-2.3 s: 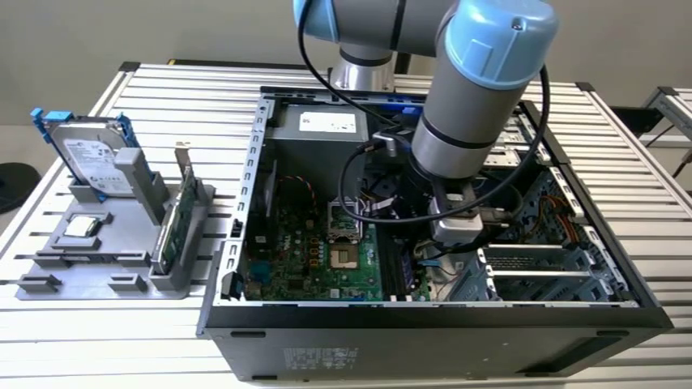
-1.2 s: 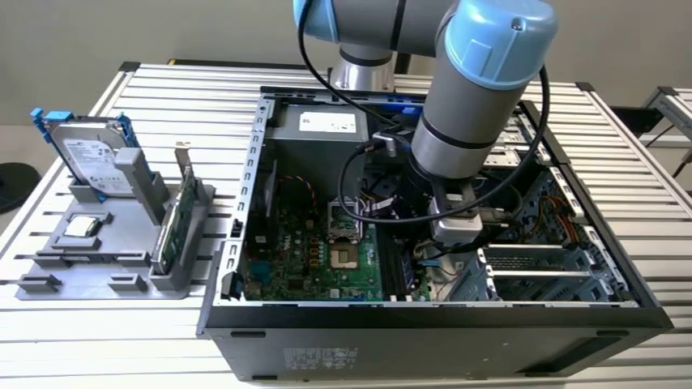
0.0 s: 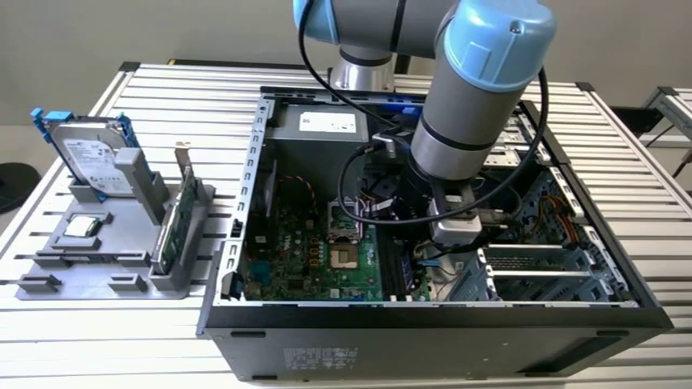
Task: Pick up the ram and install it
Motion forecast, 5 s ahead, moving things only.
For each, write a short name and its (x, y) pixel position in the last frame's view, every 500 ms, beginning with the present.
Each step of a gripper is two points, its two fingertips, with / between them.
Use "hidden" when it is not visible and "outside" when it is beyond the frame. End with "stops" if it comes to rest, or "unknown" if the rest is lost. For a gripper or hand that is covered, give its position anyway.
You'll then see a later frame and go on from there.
gripper: (405, 249)/(405, 249) (383, 244)/(431, 246) (378, 243)/(436, 245) (379, 236)/(440, 238) (381, 231)/(442, 234) (409, 238)/(409, 238) stops

